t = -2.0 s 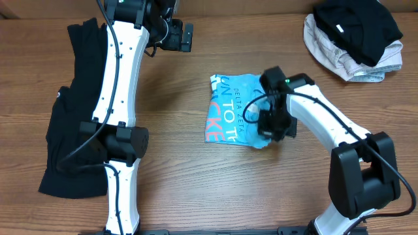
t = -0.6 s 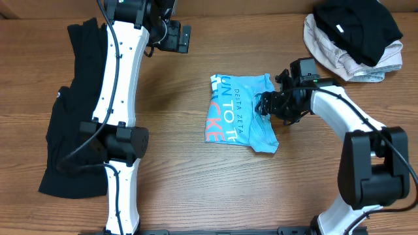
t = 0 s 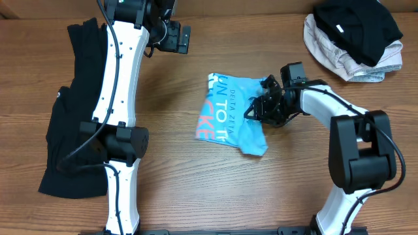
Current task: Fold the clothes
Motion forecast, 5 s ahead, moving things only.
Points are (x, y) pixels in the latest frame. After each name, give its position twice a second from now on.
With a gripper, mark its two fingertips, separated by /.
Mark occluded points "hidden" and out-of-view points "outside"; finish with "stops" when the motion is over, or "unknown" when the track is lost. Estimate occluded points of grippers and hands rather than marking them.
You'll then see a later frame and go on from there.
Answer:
light blue printed T-shirt: (233, 112) (233, 83) (277, 39) (346, 3) (344, 23) stops
robot's right gripper: (245, 116)/(254, 118) (238, 90)/(238, 91) (291, 4)/(291, 5) outside (366, 11)/(371, 31) (408, 10)/(416, 32) (353, 24)/(381, 31) (304, 52)/(336, 50) (306, 30)/(342, 23) (274, 61)/(310, 46) (273, 133)/(306, 116)

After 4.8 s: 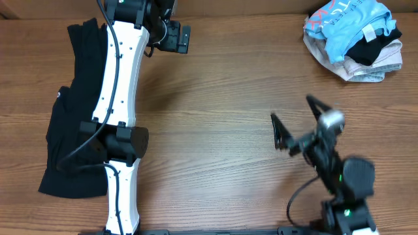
robot's left gripper: (153, 43)/(186, 46) (153, 43)/(186, 46) (153, 43)/(186, 46) (153, 43)/(186, 46) (153, 43)/(186, 46) (141, 48)/(176, 51) (118, 77)/(157, 82) (103, 122)/(142, 123) (107, 134)/(144, 135) (108, 138)/(144, 138) (108, 138)/(144, 138)
robot's right gripper: (273, 112)/(307, 95) (273, 139)/(305, 124) (280, 141)/(312, 131) stops

